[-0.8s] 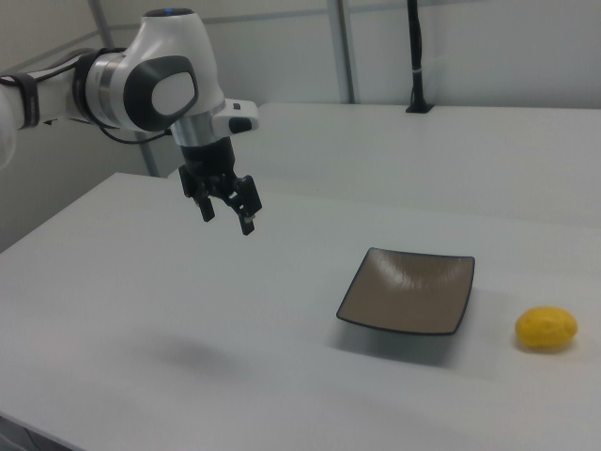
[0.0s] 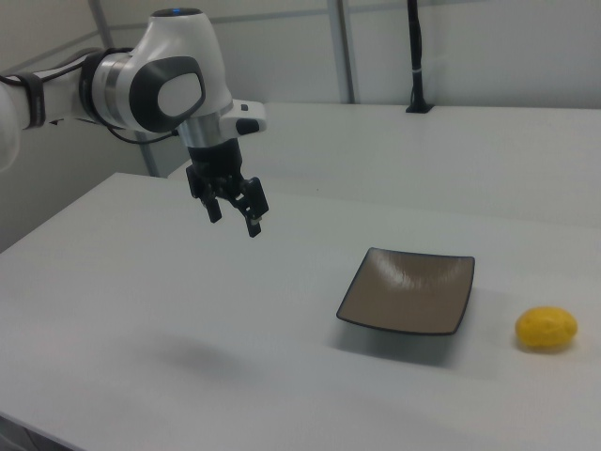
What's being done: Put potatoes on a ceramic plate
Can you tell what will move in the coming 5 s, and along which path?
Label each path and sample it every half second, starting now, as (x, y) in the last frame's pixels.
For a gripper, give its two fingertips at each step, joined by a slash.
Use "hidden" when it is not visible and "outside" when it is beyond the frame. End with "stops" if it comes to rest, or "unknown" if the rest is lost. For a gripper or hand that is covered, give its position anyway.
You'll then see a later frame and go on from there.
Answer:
yellow potato: (546, 327) (546, 327) (546, 327) (546, 327) (546, 327) (546, 327) (541, 323) (535, 317) (529, 311) (484, 300) (434, 289)
gripper: (256, 234)/(220, 221) (288, 222)/(264, 200) (377, 253)/(362, 222) (450, 291)/(435, 253) (517, 315)/(500, 276) (542, 335)/(523, 296) (552, 349)/(531, 311) (554, 345)/(538, 319) (541, 332)/(525, 307) (462, 291)/(444, 272) (429, 296)/(409, 276)

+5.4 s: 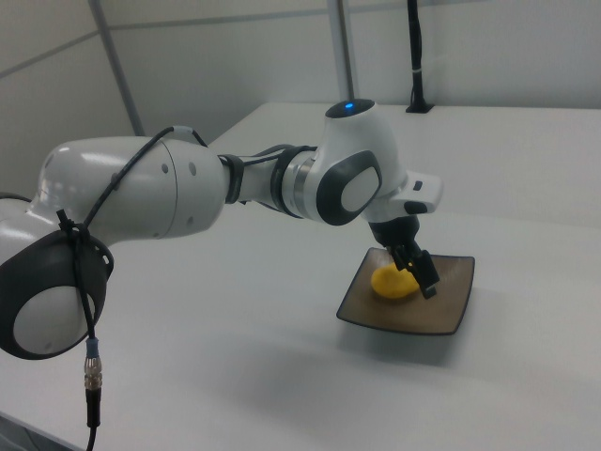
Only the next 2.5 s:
gripper: (431, 295)/(406, 270) (375, 272)/(343, 256) (272, 243)/(236, 231) (247, 229)/(210, 218) (248, 227)/(211, 215) unknown

